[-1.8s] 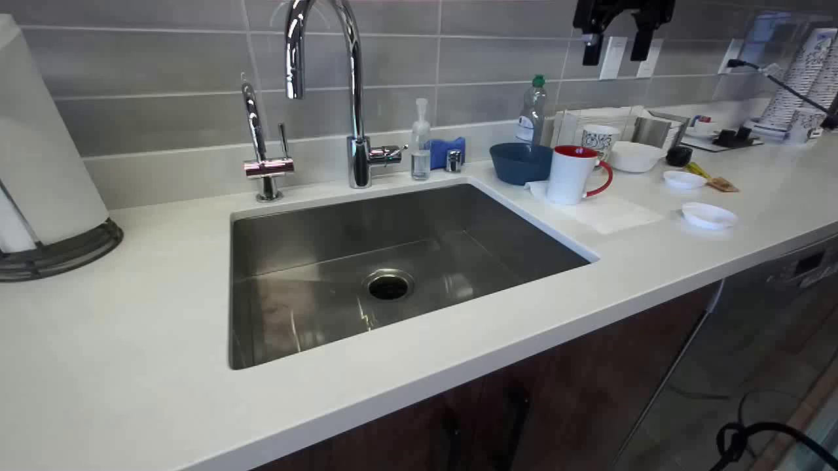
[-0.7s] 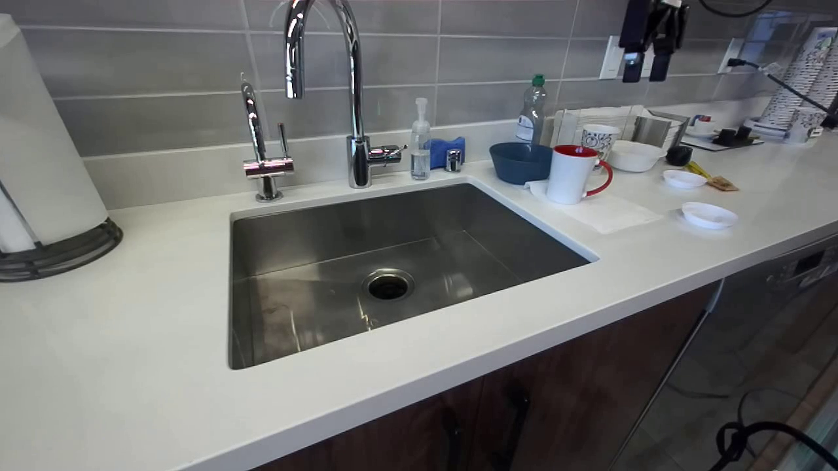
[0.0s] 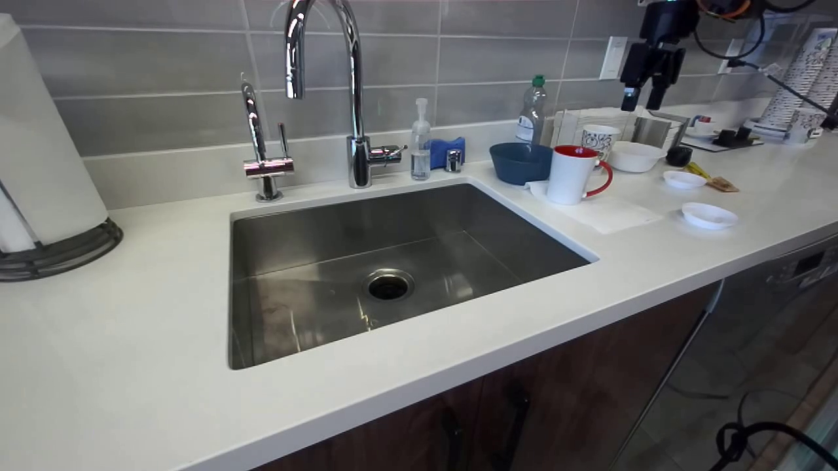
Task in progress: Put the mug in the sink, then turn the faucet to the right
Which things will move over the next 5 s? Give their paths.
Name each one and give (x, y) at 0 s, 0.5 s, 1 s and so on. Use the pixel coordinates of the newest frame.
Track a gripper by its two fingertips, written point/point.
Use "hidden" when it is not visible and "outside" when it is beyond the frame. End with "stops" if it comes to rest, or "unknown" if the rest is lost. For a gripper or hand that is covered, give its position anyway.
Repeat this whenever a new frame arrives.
white mug with red handle: (576, 175) (576, 175) (576, 175) (576, 175) (576, 175) (572, 174) (570, 174) (570, 174) (571, 154) (550, 138) (514, 141)
gripper: (653, 109)/(629, 111) (650, 110)/(626, 112) (627, 125)/(602, 127) (605, 146)/(581, 144) (591, 152)/(582, 150) (586, 151)/(583, 151) (588, 156)/(578, 154) (584, 156)/(582, 155) (586, 135)/(584, 135) (563, 114)/(562, 114) (519, 113)/(518, 113)

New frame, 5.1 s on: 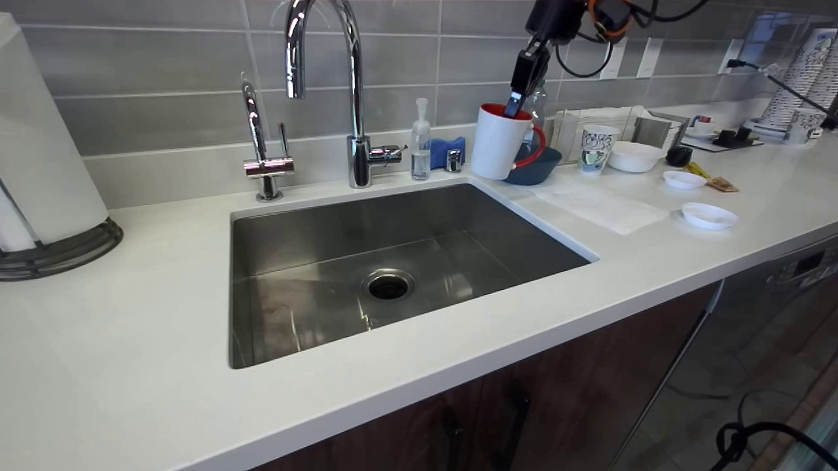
white mug with red handle: (504, 143) (502, 145) (482, 164) (450, 188) (441, 209) (439, 221) (434, 229) (431, 240) (433, 247) (431, 252) (428, 254)
gripper: (512, 116)/(511, 116) (510, 117)/(509, 117) (491, 139)/(489, 139) (457, 169)/(455, 168) (456, 193)/(453, 193) (457, 199)/(454, 199) (452, 213)/(449, 212) (449, 229)/(446, 228) (453, 234)/(450, 233) (451, 238)/(447, 237) (448, 240)/(444, 239)

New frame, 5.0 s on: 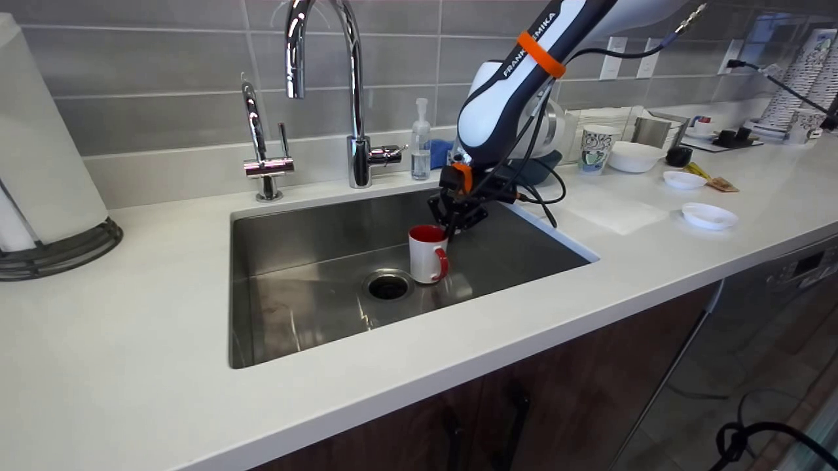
gripper: (448, 240)/(444, 239) (449, 241)/(444, 240) (461, 244)/(437, 239) (458, 215)/(419, 206) (461, 188)/(421, 183) (460, 137)/(426, 132) (456, 129)/(423, 123) (445, 92)/(403, 76) (405, 31)/(345, 4) (348, 35)/(283, 12) (331, 42)/(268, 24)

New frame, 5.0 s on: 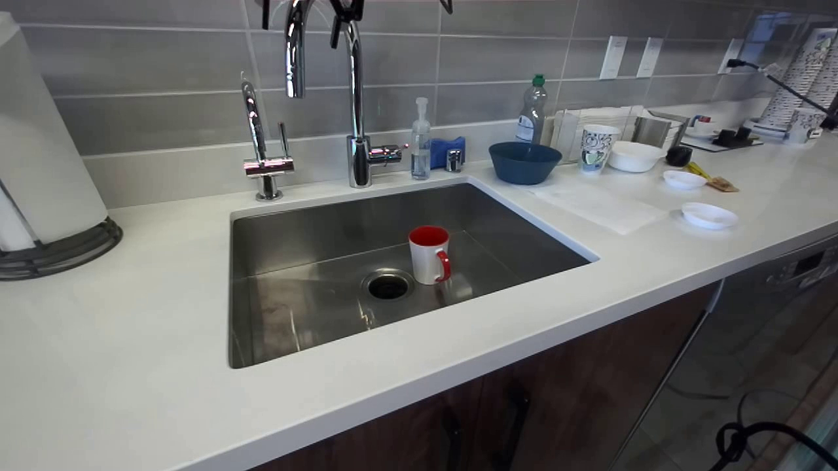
chrome gooseneck faucet: (334, 81) (334, 81) (343, 81) (354, 81) (366, 81) (378, 81) (384, 81) (389, 81) (393, 81) stops
gripper: (331, 42)/(268, 24) (342, 50)/(282, 39) (366, 53)/(307, 51) (386, 44)/(330, 46) (415, 43)/(363, 50) (450, 49)/(403, 59) (476, 52)/(431, 65) (490, 54)/(446, 66) (497, 55)/(453, 66) stops

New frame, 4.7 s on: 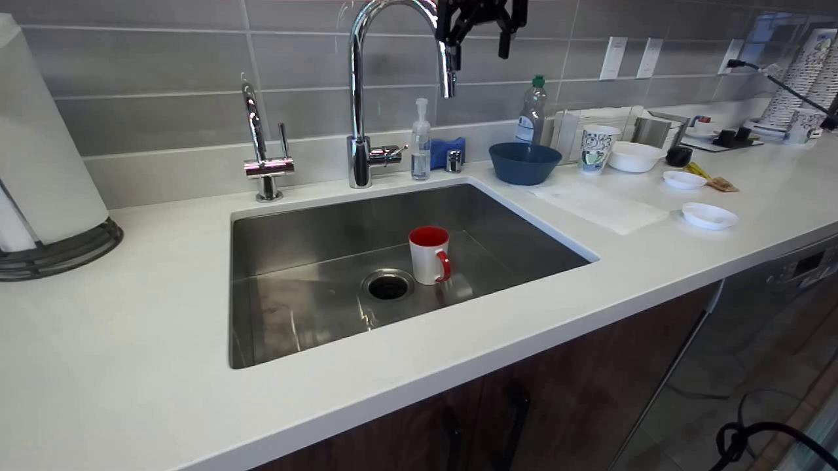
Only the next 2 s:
gripper: (502, 55)/(458, 66) (501, 54)/(456, 65) (478, 40)/(432, 49) outside/(502, 4) outside/(585, 2)

